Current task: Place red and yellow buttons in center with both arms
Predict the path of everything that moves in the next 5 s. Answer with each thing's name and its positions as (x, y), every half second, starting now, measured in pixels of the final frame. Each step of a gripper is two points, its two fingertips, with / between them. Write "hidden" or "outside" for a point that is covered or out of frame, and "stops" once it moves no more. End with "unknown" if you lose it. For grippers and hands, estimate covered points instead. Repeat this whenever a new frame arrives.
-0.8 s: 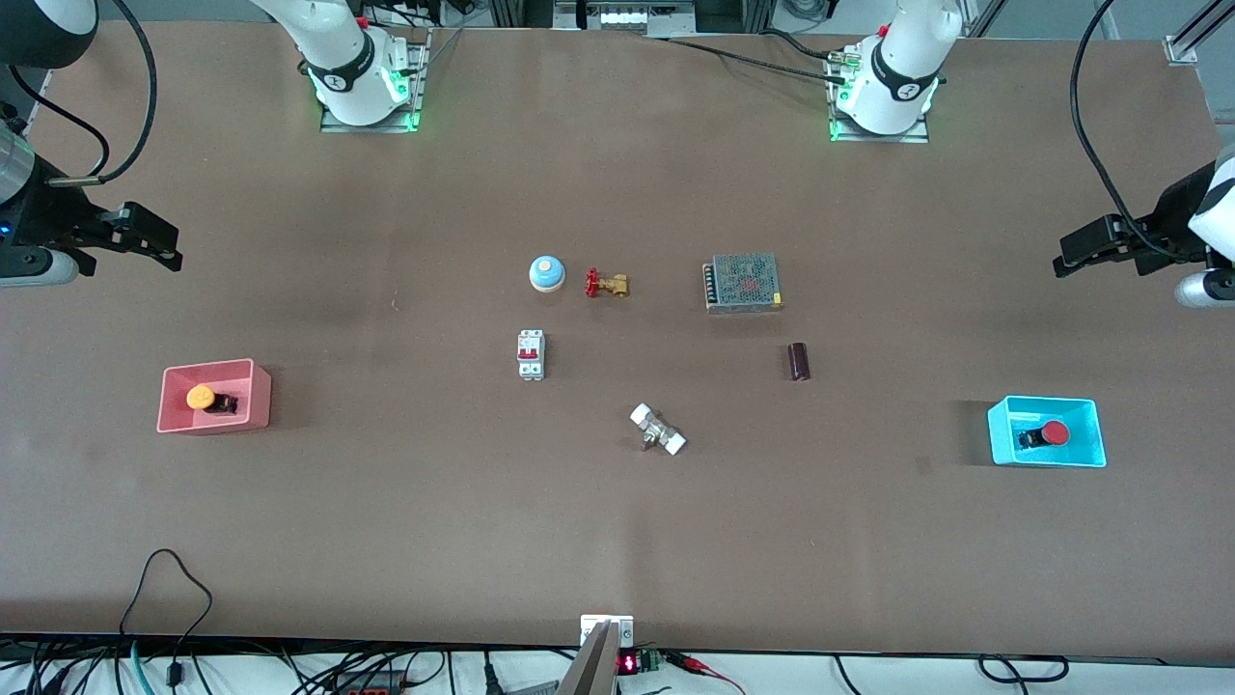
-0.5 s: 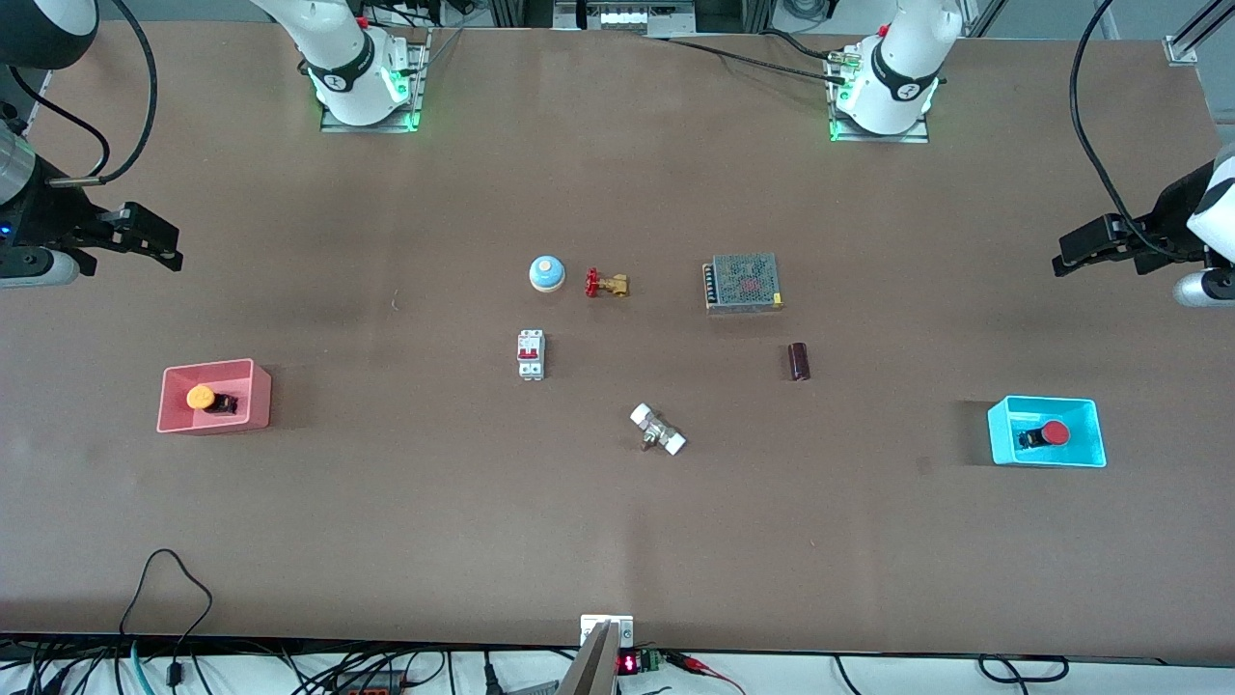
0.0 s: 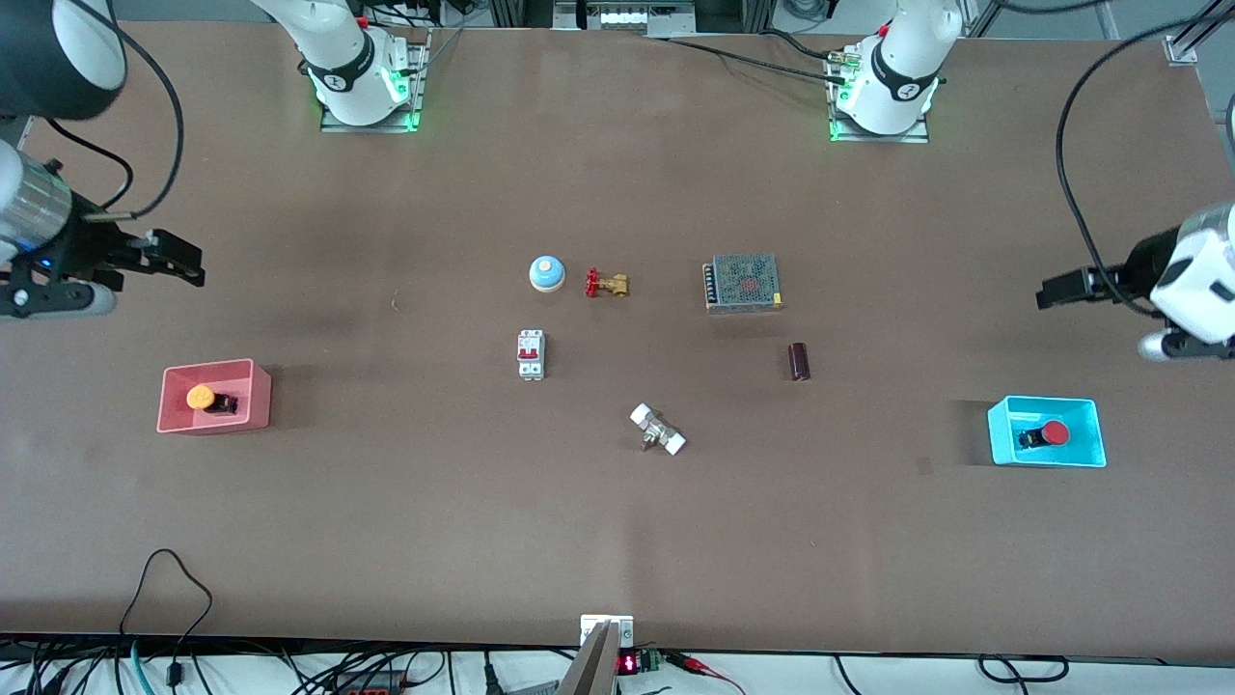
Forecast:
yellow push button: (210, 400) (210, 400) (210, 400) (210, 400) (210, 400) (210, 400) (210, 400) (210, 400) (212, 401) (202, 398) (249, 360)
red push button: (1044, 434) (1044, 434) (1044, 434) (1044, 434) (1044, 434) (1044, 434) (1044, 434) (1044, 434) (1044, 439) (1055, 447) (1073, 420)
robot's left gripper: (1040, 303)/(1107, 299) (1030, 380)/(1086, 371) (1035, 418)/(1088, 414) (1029, 421)/(1081, 421) (1023, 419)/(1074, 420) (1018, 420)/(1065, 422) (1016, 420)/(1062, 424) (1021, 424)/(1058, 427) (1028, 426)/(1047, 427) (1037, 430)/(1053, 431) (1066, 408)/(1083, 410)
robot's right gripper: (125, 285)/(199, 281) (159, 342)/(224, 341) (129, 382)/(191, 380) (141, 396)/(200, 394) (165, 402)/(222, 399) (171, 401)/(227, 397) (175, 404)/(231, 398) (182, 404)/(232, 399) (200, 403)/(229, 399) (200, 404)/(224, 401) (221, 359)/(247, 356)

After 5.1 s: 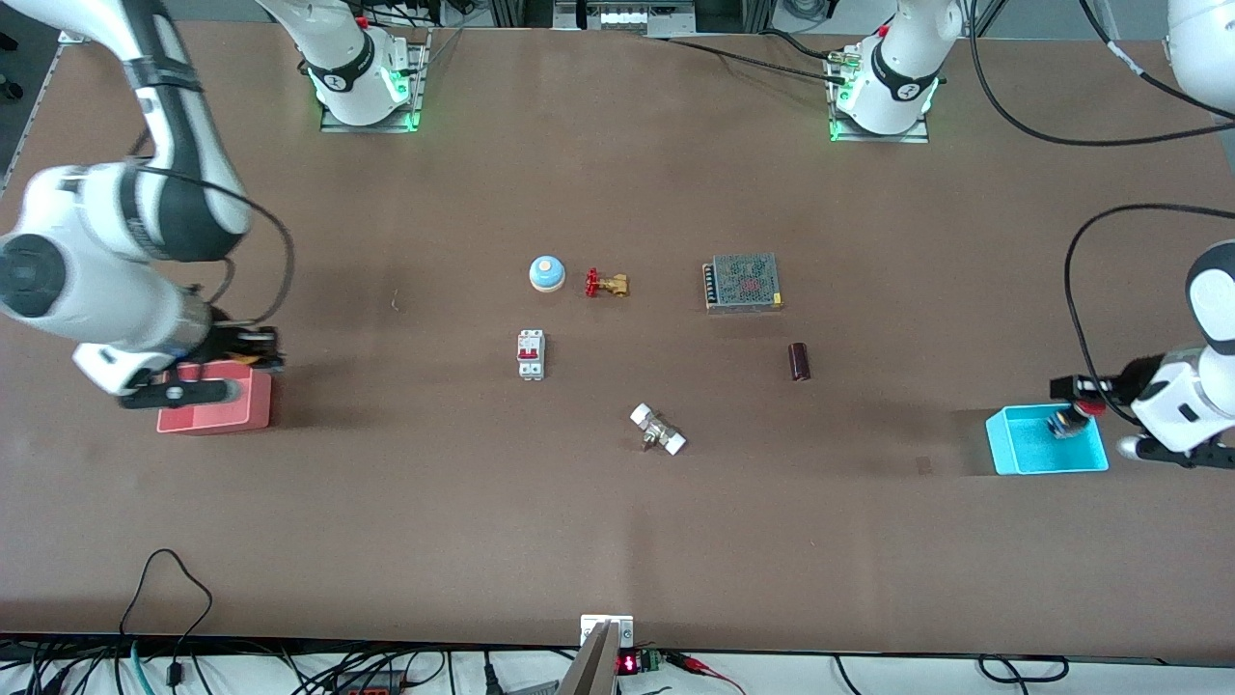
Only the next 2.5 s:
yellow push button: (255, 355) (366, 366) (378, 365) stops
red push button: (1075, 417) (967, 361) (921, 353) (908, 355) stops
robot's left gripper: (1060, 399)/(1077, 401) (957, 337)/(973, 339) (916, 330)/(930, 336) (912, 336)/(926, 343) (900, 336)/(915, 345) (905, 346)/(953, 372)
robot's right gripper: (241, 357)/(267, 355) (364, 370)/(386, 369) (368, 370)/(390, 368) (366, 369)/(396, 366) (350, 375)/(401, 371) (205, 350)/(271, 350)

